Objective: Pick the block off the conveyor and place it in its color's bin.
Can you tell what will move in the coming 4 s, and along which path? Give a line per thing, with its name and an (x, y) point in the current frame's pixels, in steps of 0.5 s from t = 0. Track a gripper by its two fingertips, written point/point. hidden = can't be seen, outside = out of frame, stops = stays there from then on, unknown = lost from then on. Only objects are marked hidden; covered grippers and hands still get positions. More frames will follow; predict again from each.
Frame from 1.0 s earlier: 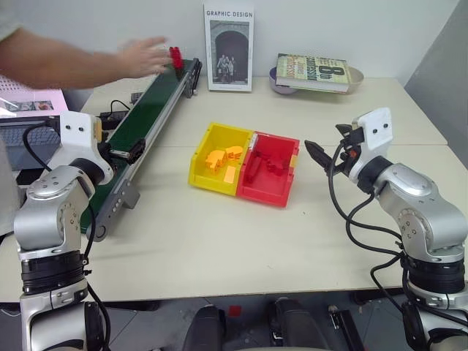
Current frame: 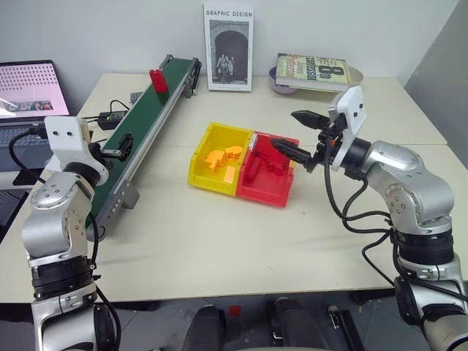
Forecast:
red block: (159, 81) (148, 96) (136, 112) (120, 134) (103, 156) (130, 135) (238, 138) (264, 157) (267, 176)
left gripper: (129, 134)/(90, 132) (131, 129)/(92, 129) (135, 135)/(97, 135) (129, 144)/(95, 143) (116, 154)/(90, 154) (146, 132)/(121, 129) (252, 144)/(239, 131) (271, 152)/(259, 133) (263, 155)/(248, 130)
right gripper: (270, 140)/(291, 113) (249, 151)/(264, 118) (244, 159)/(258, 123) (243, 164)/(256, 126) (242, 169)/(254, 130) (253, 174)/(271, 138) (281, 178)/(308, 150) (291, 175)/(321, 150) (293, 173)/(322, 147)

